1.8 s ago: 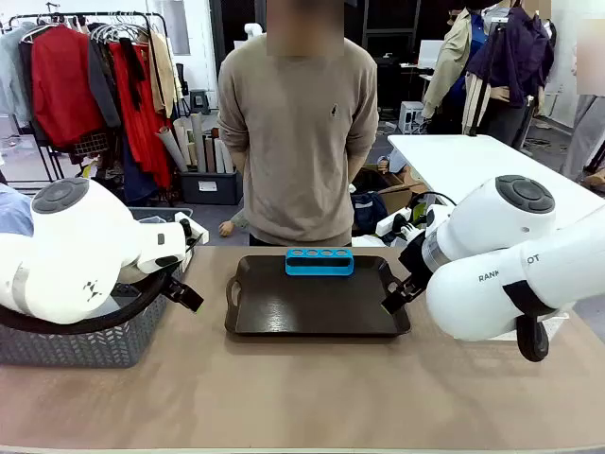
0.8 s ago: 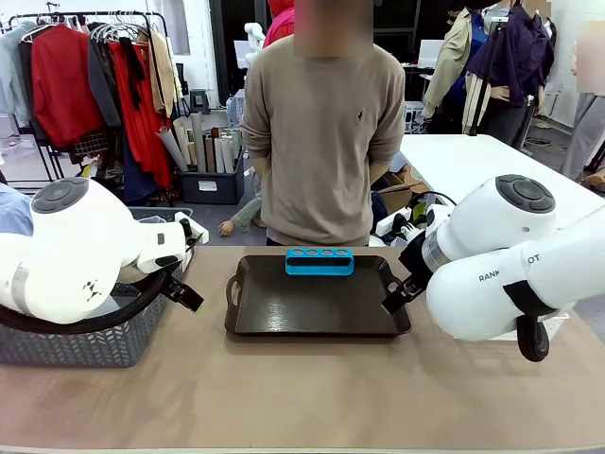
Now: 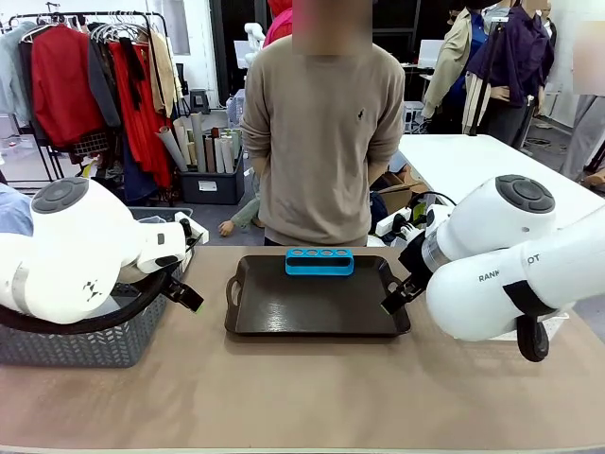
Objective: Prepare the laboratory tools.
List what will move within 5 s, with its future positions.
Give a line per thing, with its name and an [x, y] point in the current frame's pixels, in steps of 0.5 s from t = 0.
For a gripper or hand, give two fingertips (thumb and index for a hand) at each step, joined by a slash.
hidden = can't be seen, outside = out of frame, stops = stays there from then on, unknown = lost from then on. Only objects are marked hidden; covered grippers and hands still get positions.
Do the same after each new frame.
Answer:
robot's left gripper: [196, 310]/[167, 290] [200, 299]/[175, 273] [202, 267]/[184, 234] [196, 259]/[182, 226] [201, 259]/[191, 225] [184, 256]/[182, 222] [188, 255]/[184, 222] [186, 262]/[185, 229] [162, 242]/[169, 225] [159, 187]/[152, 179] [158, 190]/[151, 181]
robot's right gripper: [410, 287]/[381, 309] [390, 293]/[361, 313] [400, 262]/[372, 277] [409, 247]/[381, 262] [405, 247]/[378, 261] [405, 237]/[380, 248] [403, 241]/[378, 252] [403, 239]/[378, 251] [399, 210]/[377, 219] [415, 170]/[395, 176] [416, 167]/[395, 173]

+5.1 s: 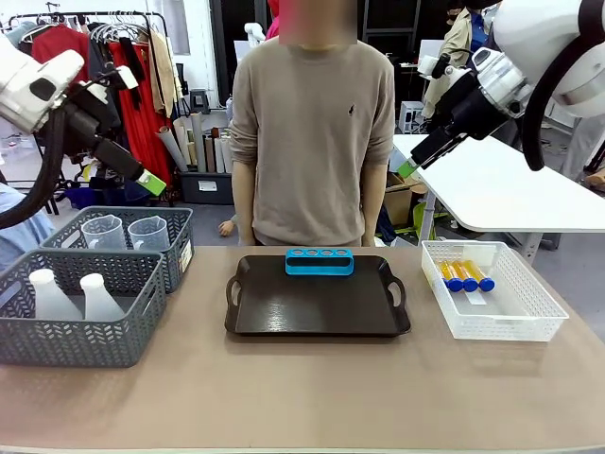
blue-capped test tube with yellow liquid: [478, 276] [478, 276] [478, 276] [478, 276] [478, 276] [478, 276] [478, 276] [480, 276] [442, 230] [361, 131] [315, 32]
human hand on the right: outside outside outside outside outside [414, 213]/[424, 218] [455, 250]/[471, 257] [476, 273]/[492, 281] [440, 225]/[456, 230] [361, 118]/[373, 109] [321, 20]/[320, 15]
robot's left gripper: [161, 189]/[153, 181] [178, 143]/[162, 140] [180, 123]/[164, 119] [177, 124]/[164, 117] [177, 127]/[164, 120] [177, 127]/[164, 120] [177, 127]/[164, 120] [177, 127]/[164, 120] [175, 128]/[162, 121] [133, 160]/[111, 143] [134, 179]/[111, 164]
robot's right gripper: [415, 167]/[395, 173] [414, 119]/[395, 128] [428, 94]/[411, 103] [443, 95]/[430, 101] [450, 94]/[438, 99] stops

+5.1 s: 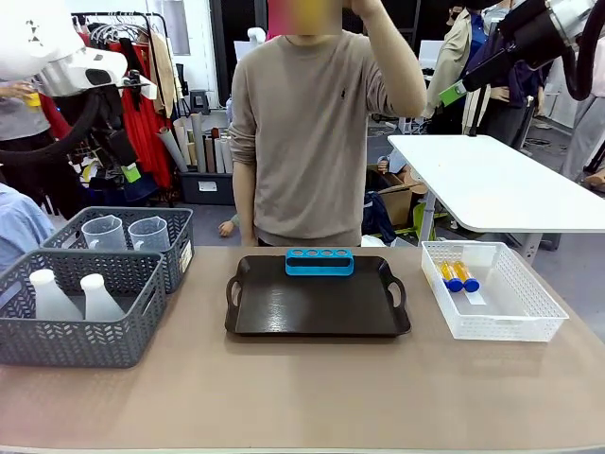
blue-capped test tube with yellow liquid: [308, 13] [302, 8] [326, 86] [345, 216] [342, 251] stops
blue-capped test tube with yellow liquid: [465, 276] [465, 276] [465, 276] [465, 276] [465, 276] [465, 276] [465, 276] [439, 232] [394, 160] [345, 85] [297, 9]
clear plastic measuring cup: [106, 242] [106, 242] [106, 242] [106, 242] [106, 242] [106, 242] [106, 242] [104, 241] [102, 225] [99, 207] [96, 188]
human hand on the right: [316, 2]/[312, 0] outside [325, 73]/[329, 50] [352, 207]/[345, 196] [349, 243]/[341, 234] [387, 225]/[397, 227] [449, 265]/[462, 275] [434, 220]/[451, 225] [392, 148]/[403, 149] [349, 75]/[352, 75] [306, 3]/[301, 0]
robot's left gripper: [132, 178]/[109, 163] [112, 190]/[81, 174] [89, 219]/[50, 209] [99, 229]/[59, 224] [103, 229]/[65, 224] [105, 244]/[69, 239] [106, 250]/[72, 245] [103, 247]/[82, 244] [94, 246]/[88, 245] [91, 237]/[85, 236] [81, 188]/[76, 187]

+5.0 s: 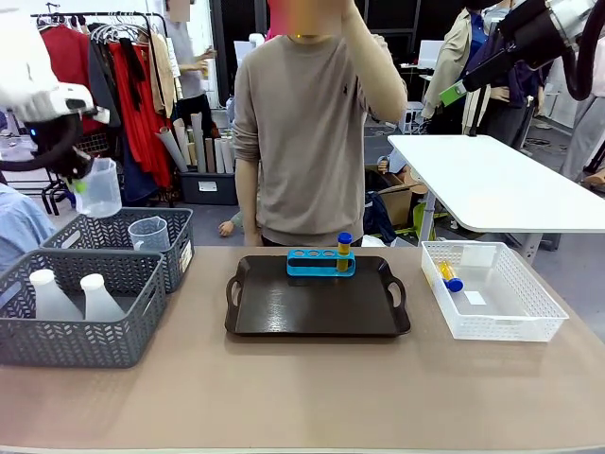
blue-capped test tube with yellow liquid: [297, 9] [308, 90] [318, 171] [329, 252] stops
blue-capped test tube with yellow liquid: [450, 276] [450, 276] [450, 276] [450, 276] [450, 276] [451, 276] [443, 259] [383, 167] [311, 49] [294, 4] [310, 93]
clear plastic measuring cup: [96, 188] [94, 172] [91, 156] [88, 140] [109, 79] [157, 47] [223, 66] [262, 101] [269, 110] [327, 190] [335, 222]
human hand on the right: [306, 3]/[301, 0] [314, 82]/[308, 79] [323, 161]/[315, 157] [331, 240]/[322, 236] [383, 213]/[404, 221] [450, 263]/[467, 269] [438, 258]/[453, 266] [377, 154]/[395, 154] [319, 42]/[320, 25] outside [313, 77]/[311, 57]
robot's left gripper: [81, 188]/[76, 187] [65, 143]/[61, 142] [58, 136]/[54, 135] [61, 132]/[58, 131] [65, 65]/[65, 63] [119, 32]/[120, 30] [190, 60]/[192, 57] [228, 96]/[229, 93] [233, 98]/[234, 95] [295, 181]/[297, 178] [306, 215]/[307, 211]

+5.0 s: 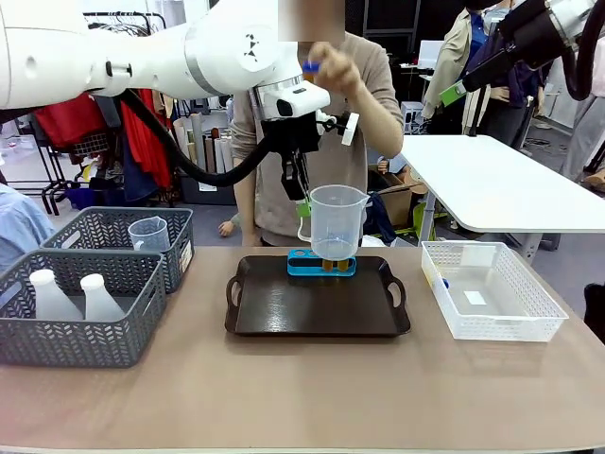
blue-capped test tube with yellow liquid: [310, 93] [319, 199] [317, 219] [316, 239] [315, 252] stops
blue-capped test tube with yellow liquid: [439, 276] [439, 276] [439, 276] [439, 276] [439, 276] [439, 276] [439, 276] [439, 276] [440, 275] [441, 252] [406, 169]
clear plastic measuring cup: [335, 222] [320, 211] [311, 207] [302, 203] [306, 210] [330, 232] [348, 254] [354, 264] [357, 274] [353, 280] [353, 285]
human hand on the right: [313, 77]/[311, 57] [321, 183]/[314, 174] [322, 191]/[320, 188] [324, 199]/[326, 202] [337, 208]/[343, 214] [369, 219]/[377, 225] [396, 226]/[403, 234] [419, 252]/[430, 262] [438, 272]/[453, 283] [437, 250]/[453, 255] [405, 155]/[418, 154]
robot's left gripper: [306, 215]/[307, 211] [293, 205]/[294, 201] [267, 191]/[268, 188] [265, 193]/[266, 190] [266, 194]/[267, 191] [301, 220]/[302, 217] [327, 256]/[327, 252] [337, 271]/[338, 267] [333, 269]/[334, 265] [329, 279]/[330, 275] [329, 281]/[330, 273]

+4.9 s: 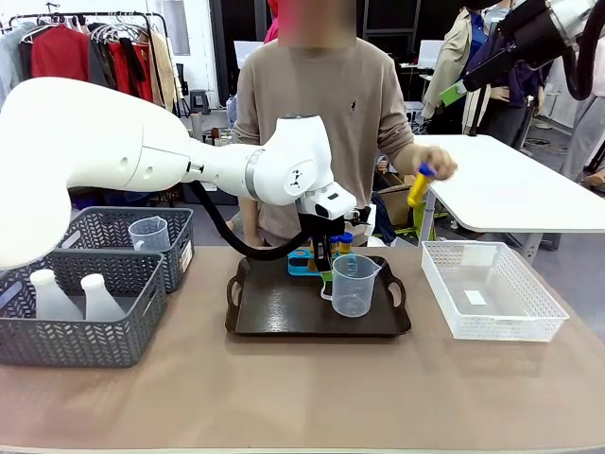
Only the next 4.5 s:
blue-capped test tube with yellow liquid: [420, 184] [351, 109] [319, 40] [312, 7] [307, 2] [310, 11] [305, 83] [300, 184] [300, 232] [300, 249]
human hand on the right: [418, 169]/[434, 172] [354, 98]/[356, 80] [329, 35]/[326, 15] outside outside [322, 2]/[317, 0] [309, 70]/[307, 55] [302, 174]/[295, 160] [305, 223]/[295, 216] [306, 239]/[297, 236]
robot's left gripper: [329, 281]/[330, 275] [331, 276]/[332, 258] [326, 262]/[327, 237] [327, 262]/[328, 237] [321, 240]/[320, 215] [273, 169]/[263, 145] [192, 119]/[166, 95] [159, 126]/[125, 106] [165, 121]/[132, 102] [115, 119]/[74, 105]

